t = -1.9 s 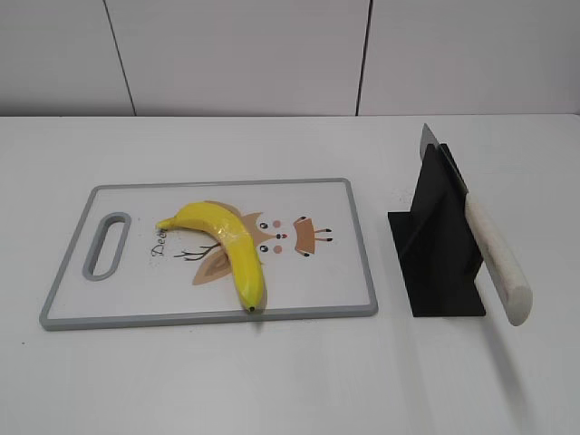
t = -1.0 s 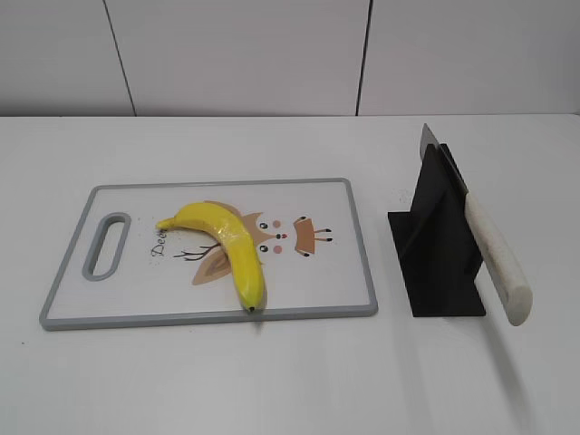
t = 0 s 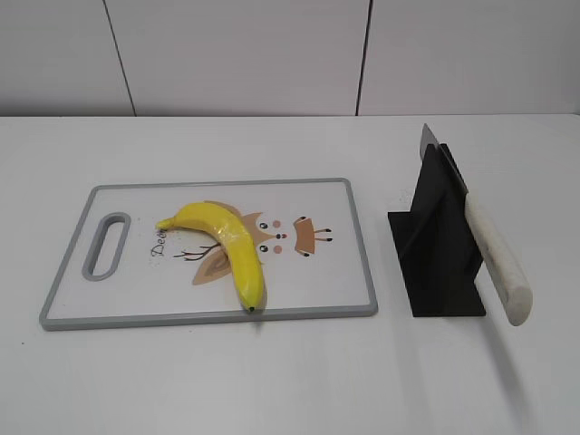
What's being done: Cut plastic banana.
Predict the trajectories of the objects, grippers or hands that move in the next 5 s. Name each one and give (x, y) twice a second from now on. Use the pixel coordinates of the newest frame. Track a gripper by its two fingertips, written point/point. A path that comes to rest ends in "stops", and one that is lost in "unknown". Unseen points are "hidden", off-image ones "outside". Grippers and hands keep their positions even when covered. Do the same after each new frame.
knife with white handle: (471, 217) (471, 217) (471, 217) (471, 217) (473, 217) (478, 217) (494, 183) (470, 111) (414, 70) (333, 92) (287, 132)
robot's left gripper: outside outside outside outside outside outside outside outside outside outside (126, 73)/(124, 130)
robot's right gripper: outside outside (547, 261)/outside (474, 289)/(534, 286) (480, 303)/(512, 303) (488, 300)/(509, 301) (506, 251)/(528, 253) (506, 159)/(525, 155) (473, 140)/(484, 130) (414, 133)/(415, 121) (379, 162)/(376, 151)

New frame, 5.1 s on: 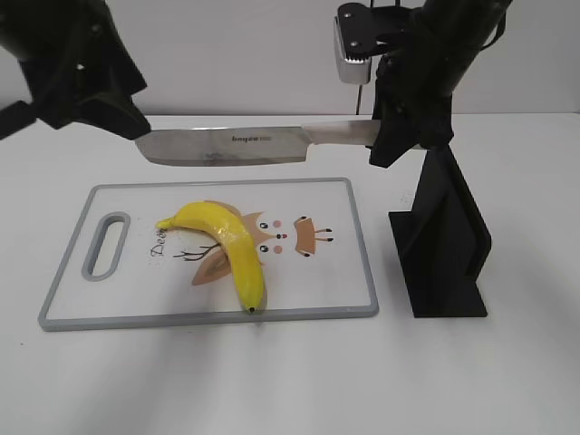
knife with white handle: (275, 142) (270, 144) (266, 145) (265, 145) (271, 167) (277, 199) (276, 181) (270, 134) (278, 115) (295, 86) (336, 45)
robot's left gripper: (155, 86)/(151, 138) (185, 137)/(183, 167) (184, 150)/(184, 150) (182, 150)/(182, 150) (186, 183)/(186, 184) (206, 240)/(206, 242) (196, 196)/(196, 196) (180, 151)/(180, 153) (175, 73)/(191, 133) outside/(62, 16) outside
robot's right gripper: (373, 168)/(370, 157) (362, 169)/(359, 158) (356, 176)/(353, 165) (356, 175)/(354, 164) (355, 191)/(354, 179) (357, 248)/(355, 237) (357, 193)/(355, 181) (353, 149)/(351, 136) (352, 148)/(352, 138) (354, 124)/(360, 116) (371, 77)/(384, 74)

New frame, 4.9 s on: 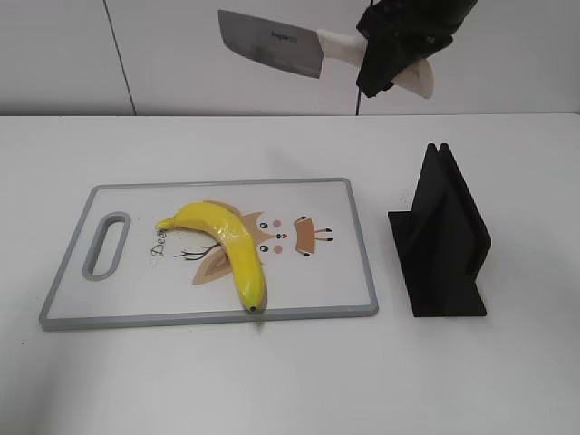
knife with white handle: (322, 52) (397, 56) (479, 111) (495, 145) (496, 155) (491, 160) (493, 190) (483, 212) (473, 221) stops
robot's right gripper: (364, 89)/(376, 85) (426, 107)/(443, 106) (509, 179)/(531, 179) (514, 207)/(535, 208) (512, 210)/(533, 211) (503, 208)/(524, 208) (509, 257)/(530, 257) (493, 282)/(513, 283) (462, 269)/(538, 272) outside outside

